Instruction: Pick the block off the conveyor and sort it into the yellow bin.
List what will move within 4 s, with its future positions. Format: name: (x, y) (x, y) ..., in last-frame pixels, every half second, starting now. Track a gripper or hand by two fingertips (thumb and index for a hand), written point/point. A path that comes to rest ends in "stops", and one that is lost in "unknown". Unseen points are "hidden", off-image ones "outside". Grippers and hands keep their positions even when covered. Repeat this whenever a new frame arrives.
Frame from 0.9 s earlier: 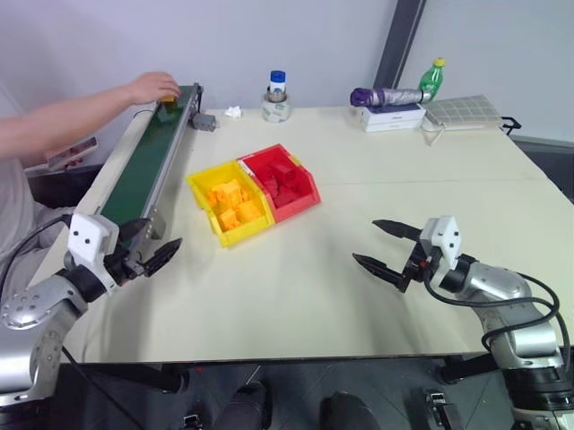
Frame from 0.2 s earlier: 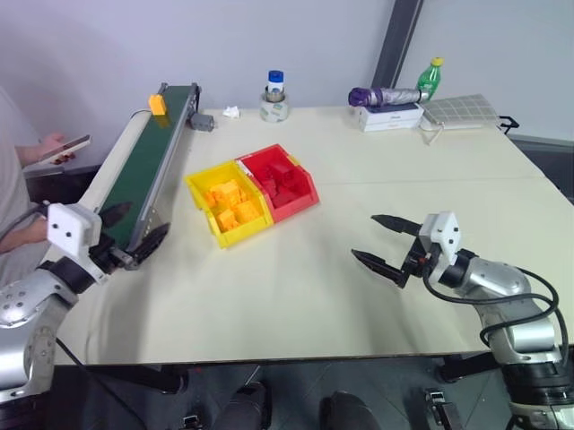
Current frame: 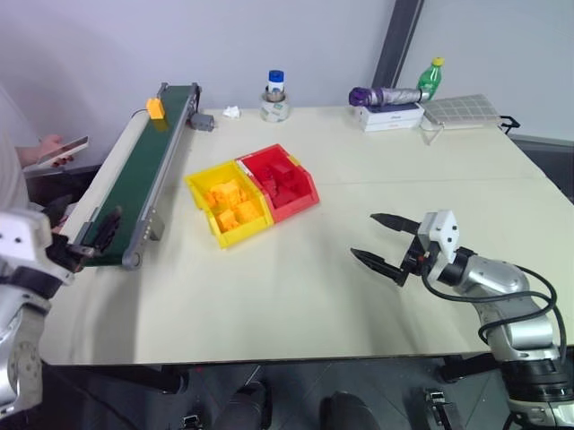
yellow block: (156, 108) (152, 119) (145, 130) (139, 143) (130, 158) (118, 176) (120, 188) (184, 176) (221, 174)
left gripper: (72, 194)/(119, 207) (30, 230)/(85, 224) (36, 230)/(88, 223) (45, 224)/(93, 216) (62, 201)/(105, 194) (85, 189)/(123, 185) (106, 189)/(141, 188) (172, 173)/(200, 175) (212, 162)/(239, 168)
hand on the left: (59, 137)/(73, 158) (64, 136)/(74, 158) (61, 137)/(74, 159) (62, 137)/(75, 158) (60, 138)/(73, 158) (58, 138)/(73, 157) (55, 139)/(71, 159) (51, 145)/(65, 162) (50, 149)/(62, 163)
hand on the right: outside (61, 228)/(65, 232) (61, 228)/(65, 232) (60, 227)/(65, 232) (67, 175)/(75, 183) (61, 152)/(74, 160) (60, 158)/(74, 166) (65, 189)/(72, 196) (69, 206)/(72, 212)

